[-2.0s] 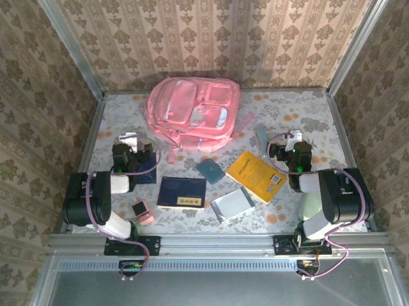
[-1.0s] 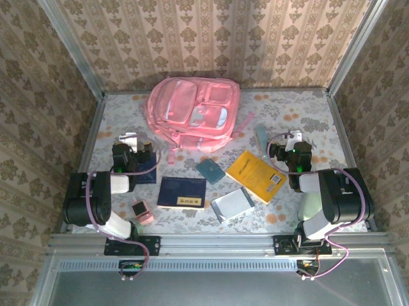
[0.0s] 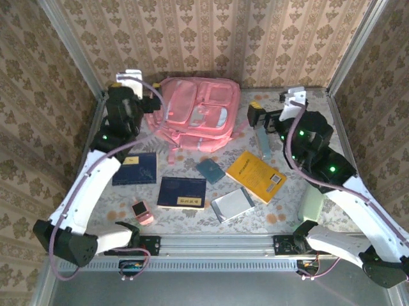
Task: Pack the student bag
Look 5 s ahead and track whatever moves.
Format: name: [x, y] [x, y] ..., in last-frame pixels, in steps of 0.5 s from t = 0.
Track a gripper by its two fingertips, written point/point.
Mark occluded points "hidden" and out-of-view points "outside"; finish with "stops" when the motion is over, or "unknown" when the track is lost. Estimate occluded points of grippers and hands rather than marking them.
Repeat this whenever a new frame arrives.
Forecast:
pink backpack: [192, 113] [192, 113] [192, 113] [192, 113] [192, 113] [188, 113] [186, 115] [189, 120] [200, 123] [206, 125] [206, 125]
robot's left gripper: [123, 85]/[153, 86] [128, 106]/[151, 102] [157, 105]/[177, 108] [152, 102]/[170, 104] [156, 107]/[171, 108] [163, 106]/[164, 106] [161, 96]/[161, 96] [175, 106]/[175, 106] [186, 107]/[186, 107] [189, 107]/[190, 107] [190, 107]/[190, 107]
robot's right gripper: [254, 102]/[284, 97] [237, 133]/[262, 129] [228, 146]/[252, 140] [227, 155]/[250, 149] [227, 156]/[249, 150] [229, 154]/[252, 150] [227, 144]/[249, 143] [204, 114]/[216, 118] [199, 95]/[210, 103] [192, 95]/[200, 103] [185, 93]/[188, 96]

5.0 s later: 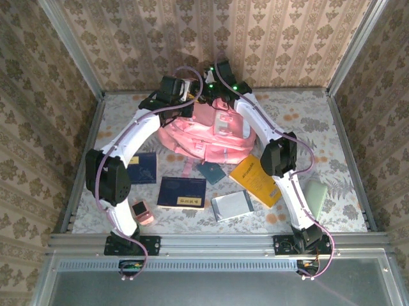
robot's left gripper: [190, 107]/[190, 107] [185, 101]/[198, 102] [158, 121]/[163, 117] [166, 121]/[169, 118] [169, 121]/[172, 119] [171, 120]/[171, 120] stops
robot's right gripper: [185, 92]/[188, 96] [186, 99]/[186, 99] [186, 104]/[186, 104] [185, 107]/[185, 107] [184, 107]/[184, 108] [182, 111]/[186, 114] [180, 123]/[185, 125] [186, 128]/[195, 129] [219, 105]/[232, 103] [233, 139]/[246, 134] [193, 123]/[200, 124]

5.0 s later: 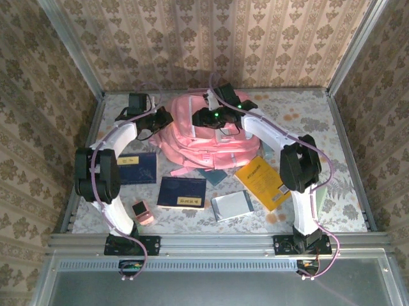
robot's left gripper: [173, 120]/[173, 120] [173, 120]/[173, 119] [173, 119]/[174, 119] [160, 107]/[170, 103] [171, 145]/[179, 146] [179, 158]/[187, 160] [180, 160]/[188, 162] [186, 159]/[191, 160] [187, 158]/[188, 158] [177, 155]/[177, 155] [166, 151]/[167, 151]
robot's right gripper: [193, 123]/[200, 124] [185, 126]/[190, 127] [188, 131]/[188, 131] [192, 119]/[192, 119] [192, 117]/[193, 117] [194, 117]/[194, 117] [194, 116]/[194, 116] [194, 115]/[194, 115] [194, 115]/[194, 115] [195, 120]/[195, 120] [191, 124]/[196, 124]

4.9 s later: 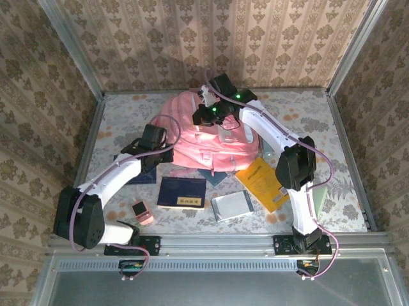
pink backpack: [208, 131] [208, 133] [208, 133] [199, 130] [191, 126] [186, 124] [186, 124] [186, 124] [186, 124] [191, 124] [196, 124]
robot's left gripper: [168, 153]/[168, 153] [168, 150]/[169, 150] [175, 150]/[175, 150] [176, 147]/[176, 147] [180, 149]/[181, 149] [194, 153]/[194, 153] [198, 154]/[198, 154] [197, 154]/[198, 154] [192, 152]/[192, 152] [182, 150]/[182, 150] [178, 154]/[179, 154]
robot's right gripper: [193, 124]/[193, 124] [206, 114]/[220, 110] [231, 137]/[243, 132] [233, 173]/[233, 173] [228, 152]/[229, 152] [227, 132]/[236, 134] [210, 135]/[217, 144] [200, 136]/[203, 143] [201, 137]/[202, 138] [211, 138]/[211, 139] [222, 135]/[222, 135]

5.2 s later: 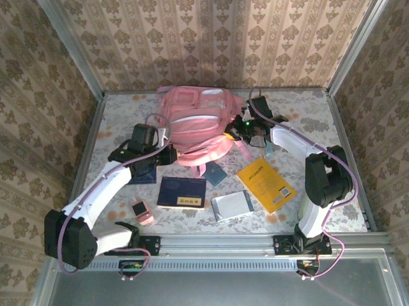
pink backpack: [197, 124] [199, 126] [201, 127] [202, 129] [203, 128] [203, 129] [203, 129] stops
robot's left gripper: [176, 155]/[176, 155] [169, 155]/[170, 155] [167, 153]/[168, 153] [177, 154]/[177, 154] [184, 149]/[184, 149] [182, 150]/[182, 150] [182, 149]/[182, 149] [182, 150]/[183, 150] [182, 150]/[183, 150] [182, 149]/[183, 149] [179, 142]/[179, 142]
robot's right gripper: [225, 133]/[225, 133] [226, 132]/[226, 132] [231, 123]/[238, 128] [216, 135]/[223, 139] [203, 143]/[210, 155] [202, 146]/[204, 150] [207, 142]/[209, 145] [202, 145]/[208, 155] [198, 146]/[202, 153] [208, 139]/[209, 140] [213, 131]/[213, 132]

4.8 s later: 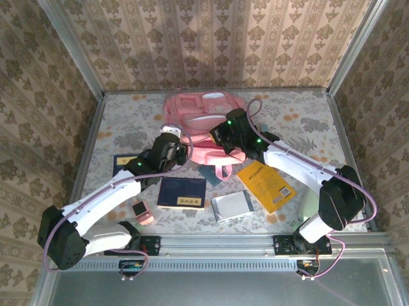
pink backpack: [205, 128] [207, 128] [210, 130] [204, 125] [198, 118] [195, 118] stops
robot's left gripper: [181, 145]/[182, 146] [174, 139]/[175, 139] [167, 128]/[167, 128] [157, 113]/[163, 109] [136, 107]/[145, 100] [146, 126]/[157, 121] [175, 139]/[188, 140] [182, 159]/[195, 161] [185, 179]/[198, 181] [234, 175]/[244, 177] [246, 184]/[255, 187]
robot's right gripper: [212, 133]/[212, 134] [216, 128]/[217, 129] [216, 128]/[216, 128] [200, 116]/[201, 117] [181, 104]/[181, 105] [174, 124]/[184, 127] [209, 135]/[224, 132] [231, 165]/[246, 162] [255, 161]/[270, 166] [274, 165]/[288, 174] [276, 166]/[289, 176]

